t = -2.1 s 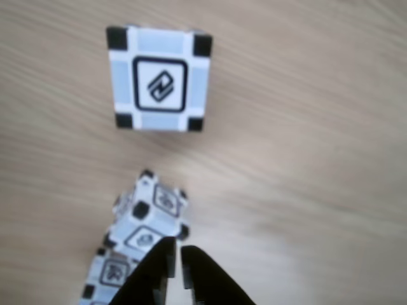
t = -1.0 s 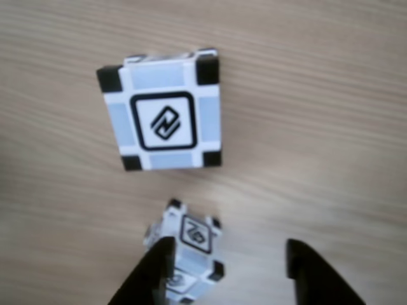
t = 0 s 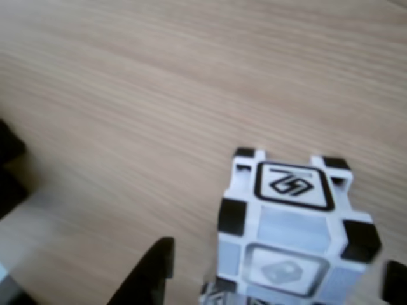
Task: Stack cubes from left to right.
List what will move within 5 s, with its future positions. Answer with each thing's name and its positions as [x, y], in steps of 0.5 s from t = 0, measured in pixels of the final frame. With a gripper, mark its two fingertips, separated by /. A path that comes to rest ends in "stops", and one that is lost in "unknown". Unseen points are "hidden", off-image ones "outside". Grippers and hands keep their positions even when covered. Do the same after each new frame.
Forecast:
white cube with paperclip symbol: [294, 232] [272, 202] [299, 183] [326, 214] [343, 257] [324, 279] [273, 270] stops
white cube with layered diamond symbol: [237, 304] [227, 304] [245, 301] hidden hidden hidden hidden hidden hidden [219, 196] [223, 69]
black gripper: [169, 239]/[391, 262] [169, 239]/[406, 285] [169, 239]/[406, 290] [169, 239]/[406, 290] [169, 239]/[406, 290] [168, 239]/[406, 288] [167, 240]/[392, 264] stops

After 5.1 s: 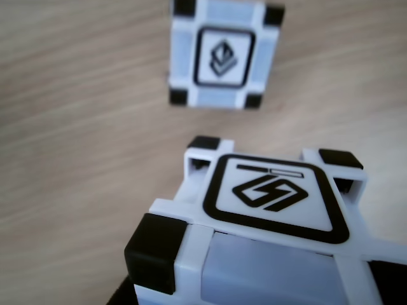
white cube with paperclip symbol: [275, 270] [275, 270] [275, 270] [275, 270] [275, 270] [275, 270] [275, 270] [276, 269] [287, 262] [256, 287] [246, 304]
white cube with layered diamond symbol: [224, 51] [223, 0] hidden hidden hidden hidden hidden hidden hidden [158, 37] [203, 112]
black gripper: [168, 240]/[392, 264] [168, 240]/[392, 264] [168, 240]/[392, 264] [168, 240]/[392, 264] [168, 240]/[392, 264] [168, 240]/[392, 264] [168, 240]/[392, 264] [168, 239]/[394, 264] [169, 239]/[404, 269] [170, 239]/[406, 278] [170, 239]/[406, 284]

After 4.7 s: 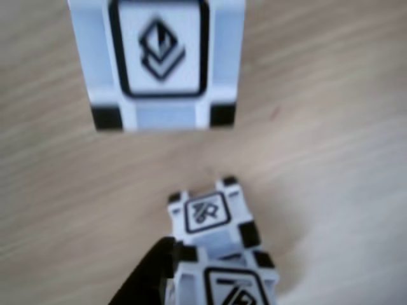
white cube with paperclip symbol: [229, 304] [261, 304] hidden hidden hidden hidden hidden hidden hidden hidden hidden
white cube with layered diamond symbol: [158, 37] [242, 177] [289, 203] [326, 226] [304, 251] [308, 276] [262, 280] stops
black gripper: [170, 239]/[406, 283] [170, 239]/[406, 285] [170, 239]/[406, 287] [170, 239]/[406, 287] [170, 239]/[406, 287] [170, 239]/[406, 285] [167, 240]/[371, 261] stops

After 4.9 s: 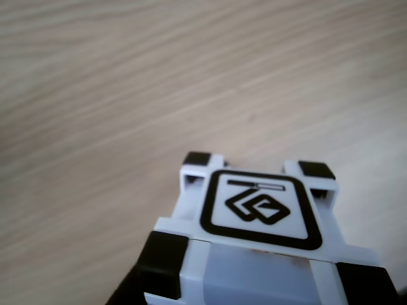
white cube with paperclip symbol: hidden [248, 200] [193, 159] [179, 139] [203, 139] [236, 142] [253, 135] [256, 133] [239, 141] [222, 148] [211, 153]

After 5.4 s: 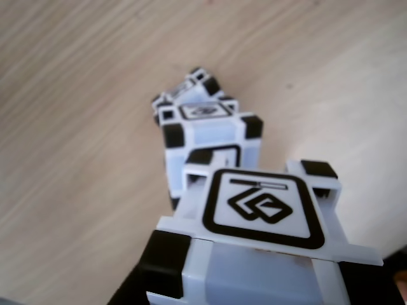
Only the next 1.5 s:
white cube with paperclip symbol: [211, 155] [225, 166] [222, 170] [221, 173]
white cube with layered diamond symbol: [265, 279] [265, 279] [276, 263] [284, 253]
black gripper: [169, 240]/[373, 261] [169, 240]/[373, 261] [169, 239]/[394, 272] [170, 239]/[406, 278]

